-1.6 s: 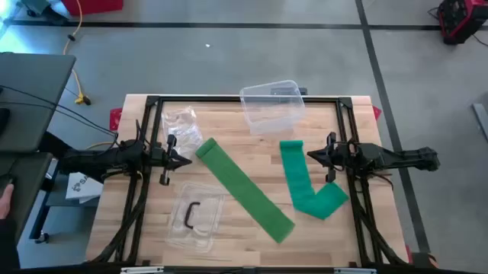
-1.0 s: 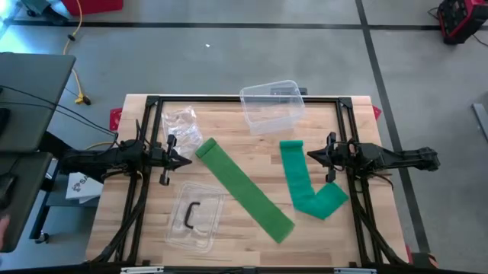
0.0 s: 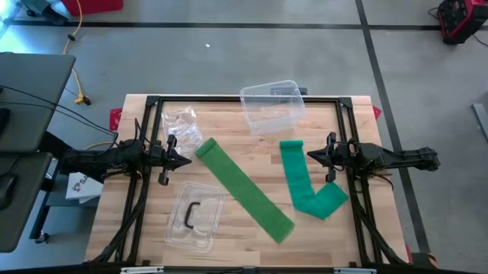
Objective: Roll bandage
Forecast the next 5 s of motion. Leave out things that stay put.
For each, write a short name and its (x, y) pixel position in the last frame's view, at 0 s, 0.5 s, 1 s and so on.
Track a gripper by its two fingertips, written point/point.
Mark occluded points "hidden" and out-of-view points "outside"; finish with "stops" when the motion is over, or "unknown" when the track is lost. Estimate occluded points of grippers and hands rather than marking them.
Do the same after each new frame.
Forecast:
clear plastic bag: (182, 132) (182, 132) (182, 132) (182, 132) (181, 131) (180, 125) stops
robot's left gripper: (192, 162)/(192, 163) (187, 144)/(186, 144) (179, 123)/(179, 123) (201, 136)/(201, 136) (222, 154)/(223, 156) (207, 138)/(208, 139) (216, 149)/(217, 150) (203, 164)/(210, 167) (198, 154)/(206, 156) (193, 149)/(200, 153) (201, 149)/(208, 152)

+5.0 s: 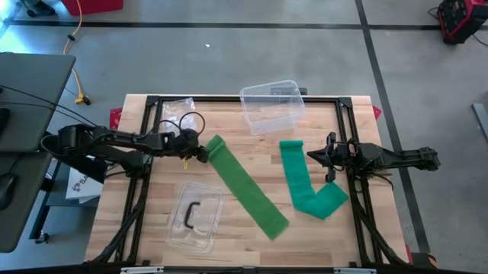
robot's left gripper: (201, 149)/(208, 152) (201, 149)/(207, 152) (208, 146)/(211, 148) (222, 141)/(223, 144) (228, 139)/(228, 144) (230, 149)/(230, 154) (229, 150)/(230, 154) (229, 154)/(229, 158) (229, 152)/(229, 156) (227, 151)/(228, 156) (232, 154)/(233, 158)
robot's right gripper: (306, 154)/(306, 154) (306, 154)/(306, 154) (306, 154)/(306, 154) (306, 154)/(306, 154) (307, 152)/(307, 152) (319, 146)/(319, 146) (280, 163)/(280, 163) (260, 169)/(259, 161) (254, 165)/(255, 157) (251, 161)/(252, 153) (250, 158)/(251, 153)

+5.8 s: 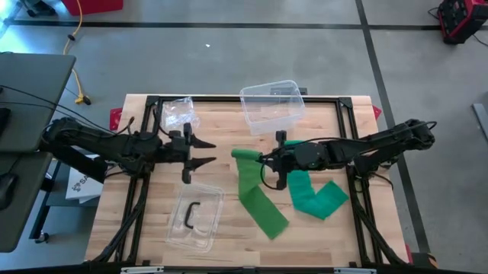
green bandage: (255, 193) (257, 194) (258, 196) (260, 198) (258, 195) (258, 197) (258, 197) (255, 190) (263, 186) (271, 191) (280, 196)
robot's left gripper: (216, 148)/(217, 159) (231, 147)/(231, 158) (236, 143)/(236, 156) (247, 158)/(242, 172) (243, 162)/(236, 179) (242, 154)/(238, 173) (231, 154)/(234, 172) (222, 155)/(222, 174) (243, 145)/(242, 163) (253, 182)/(246, 200) (264, 185)/(259, 202)
robot's right gripper: (255, 159)/(255, 158) (255, 159)/(255, 159) (261, 168)/(261, 168) (262, 172)/(262, 171) (266, 168)/(266, 168) (267, 172)/(267, 172) (265, 171)/(265, 170) (267, 155)/(267, 155) (286, 147)/(286, 147) (308, 187)/(308, 186) (305, 179)/(305, 178)

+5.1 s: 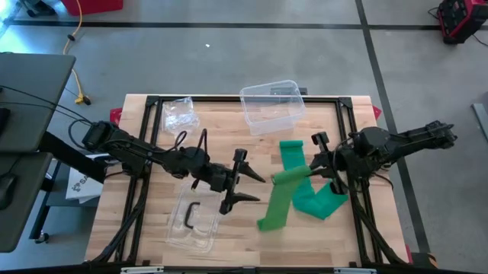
green bandage: (281, 197) (275, 191) (269, 184) (265, 179) (265, 182) (261, 179) (254, 175) stops
robot's left gripper: (265, 182)/(260, 200) (269, 163)/(267, 180) (269, 152)/(269, 169) (269, 148)/(270, 163) (270, 157)/(269, 167) (269, 158)/(269, 158) (247, 134)/(247, 134) (228, 127)/(228, 128) (224, 131)/(224, 131) (228, 138)/(228, 139) (226, 134)/(226, 134)
robot's right gripper: (303, 174)/(302, 173) (296, 166)/(296, 165) (292, 159)/(292, 158) (284, 160)/(284, 159) (284, 164)/(284, 164) (284, 163)/(284, 162) (278, 169)/(278, 160) (280, 211)/(274, 203) (274, 223)/(268, 215) (270, 220)/(267, 214) (260, 199)/(260, 199)

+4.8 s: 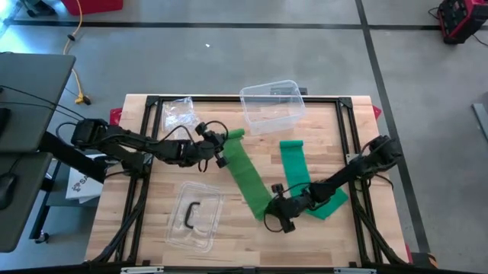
green bandage: (249, 174) (254, 176) (260, 170) (261, 155) (253, 178) (253, 179) (256, 175) (258, 172) (258, 174) stops
robot's left gripper: (227, 136)/(227, 136) (230, 142)/(230, 143) (237, 173)/(237, 173) (232, 192)/(232, 193) (223, 216)/(223, 216) (228, 200)/(228, 201) (232, 191)/(232, 191) (238, 191)/(238, 192) (236, 191)/(236, 192) stops
robot's right gripper: (265, 211)/(265, 211) (274, 182)/(274, 182) (289, 141)/(289, 141) (286, 110)/(286, 110) (271, 145)/(271, 145) (291, 141)/(295, 135) (274, 191)/(273, 183) (262, 193)/(262, 186) (259, 189)/(260, 181) (258, 184)/(258, 184) (270, 168)/(270, 168)

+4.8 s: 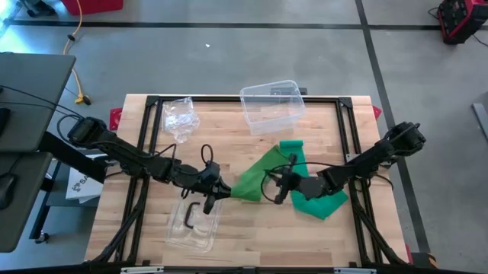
green bandage: (257, 176) (256, 179) (253, 180) (251, 175) (249, 170) (248, 166) (248, 161) (248, 161) (247, 169) (246, 174) (245, 170)
robot's left gripper: (236, 195)/(236, 196) (236, 194)/(236, 195) (232, 200)/(231, 201) (231, 185)/(231, 186) (234, 173)/(234, 174) (239, 148)/(239, 149) (238, 153)/(238, 154) (238, 156)/(238, 156) (235, 165)/(235, 166) stops
robot's right gripper: (264, 170)/(264, 170) (268, 169)/(268, 169) (270, 162)/(270, 162) (269, 162)/(269, 162) (280, 161)/(284, 151) (265, 180)/(267, 168) (254, 175)/(256, 165) (255, 187)/(255, 182) (263, 185)/(264, 174) (255, 201)/(253, 191) (248, 185)/(249, 177)

